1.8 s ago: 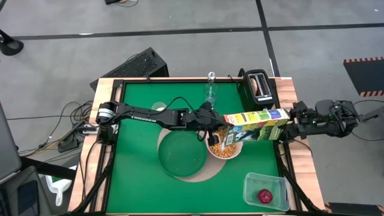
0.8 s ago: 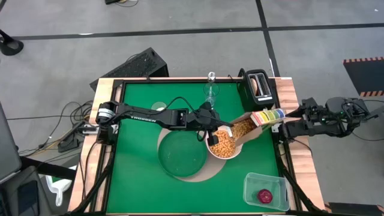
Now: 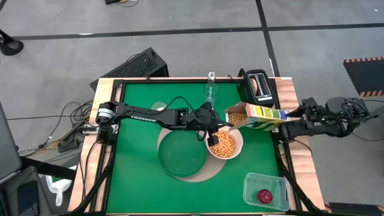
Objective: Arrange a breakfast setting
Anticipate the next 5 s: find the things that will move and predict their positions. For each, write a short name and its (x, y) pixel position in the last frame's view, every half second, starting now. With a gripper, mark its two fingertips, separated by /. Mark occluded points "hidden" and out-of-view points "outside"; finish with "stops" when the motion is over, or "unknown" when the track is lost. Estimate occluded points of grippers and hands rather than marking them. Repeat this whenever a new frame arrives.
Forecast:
colorful cereal box: (259, 117) (259, 117) (259, 117) (259, 117) (260, 116) (259, 117) (255, 113) (248, 107) (238, 100) (224, 93) (198, 79)
robot's left gripper: (224, 123)/(224, 125) (230, 125)/(231, 133) (232, 122)/(234, 130) (234, 124)/(236, 132) (242, 122)/(243, 130) (242, 121)/(242, 122) (241, 114)/(241, 114) (238, 105)/(238, 105) (230, 96)/(230, 96) (213, 90)/(213, 90) (188, 75)/(188, 75)

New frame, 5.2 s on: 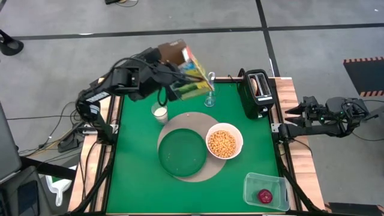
colorful cereal box: (186, 73) (158, 62) (145, 71) (132, 84) stops
robot's left gripper: (176, 67)/(176, 67) (150, 55)/(150, 55) (142, 59)/(142, 59) (130, 73)/(130, 73) (127, 74)/(127, 74) (127, 73)/(127, 73) (129, 80)/(129, 80) (130, 80)/(133, 82) (132, 70)/(138, 73) (142, 59)/(148, 65) (161, 87)/(165, 95)
robot's right gripper: (284, 119)/(284, 112) (284, 119)/(284, 112) (284, 120)/(284, 113) (284, 119)/(284, 112) (284, 118)/(284, 111) (284, 118)/(284, 111) (284, 118)/(284, 111) (284, 118)/(284, 111) (284, 118)/(284, 111) (284, 118)/(284, 111) (276, 118)/(277, 111)

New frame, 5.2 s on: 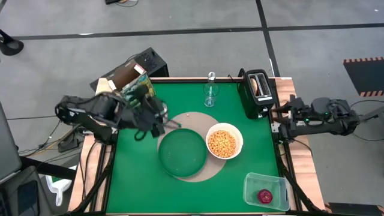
bagel half: (254, 86) (254, 86) (254, 86) hidden (254, 86) (254, 86) (254, 86) (254, 86) (254, 86) (256, 81) (255, 75)
robot's left gripper: (165, 102)/(168, 110) (176, 125)/(178, 133) (183, 125)/(184, 133) (184, 130)/(184, 138) stops
robot's right gripper: (270, 119)/(270, 111) (253, 120)/(254, 112) (244, 104)/(249, 98) (251, 86)/(257, 82) (254, 85)/(259, 82) (253, 85)/(258, 83) (252, 86)/(257, 84) (251, 87)/(255, 85) (253, 85)/(255, 84) (257, 77)/(259, 76) (257, 71)/(259, 70)

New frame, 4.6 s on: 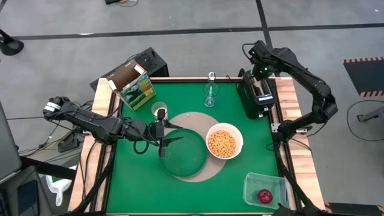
bagel half: (256, 80) (254, 73) (230, 89) (203, 118) (185, 145) (181, 154) (181, 152) (181, 151) (180, 153) (179, 156) (179, 156)
robot's left gripper: (183, 129)/(183, 137) (183, 129)/(183, 137) (175, 130)/(176, 138) (165, 129)/(166, 138) stops
robot's right gripper: (257, 77)/(259, 76) (255, 72)/(257, 71) (233, 86)/(234, 84) (205, 118)/(206, 116) (185, 144)/(185, 141) (182, 151)/(181, 150) (182, 150)/(182, 147) (182, 149)/(182, 147) (182, 150)/(182, 146) (187, 147)/(187, 140) (206, 146)/(204, 139)

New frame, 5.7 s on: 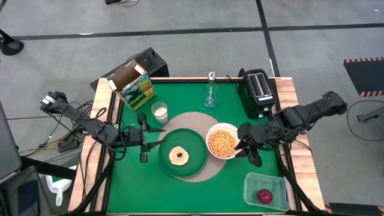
robot's left gripper: (166, 132)/(166, 140) (168, 136)/(168, 145) (168, 138)/(168, 147) (168, 140)/(167, 149) (168, 141)/(167, 150) stops
robot's right gripper: (236, 157)/(235, 151) (236, 180)/(236, 173) (256, 197)/(259, 190) (267, 208)/(277, 198) (263, 209)/(275, 196) (262, 209)/(274, 196) (264, 201)/(275, 188) (265, 202)/(276, 189) (262, 204)/(272, 191) stops

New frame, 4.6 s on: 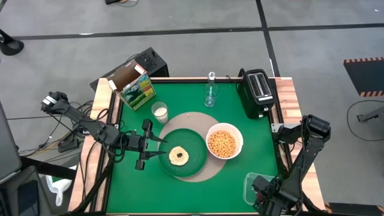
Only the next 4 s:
red apple: (265, 196) (265, 196) (263, 197) (260, 196) (248, 190) (226, 169) (213, 141) (208, 117) (205, 109)
robot's right gripper: (261, 203)/(272, 191) (260, 205)/(270, 192) (261, 205)/(269, 194) (259, 205)/(266, 193) (247, 199)/(254, 186) (224, 176)/(228, 162) (209, 150)/(213, 138) (206, 122)/(211, 111) (202, 113)/(208, 103)

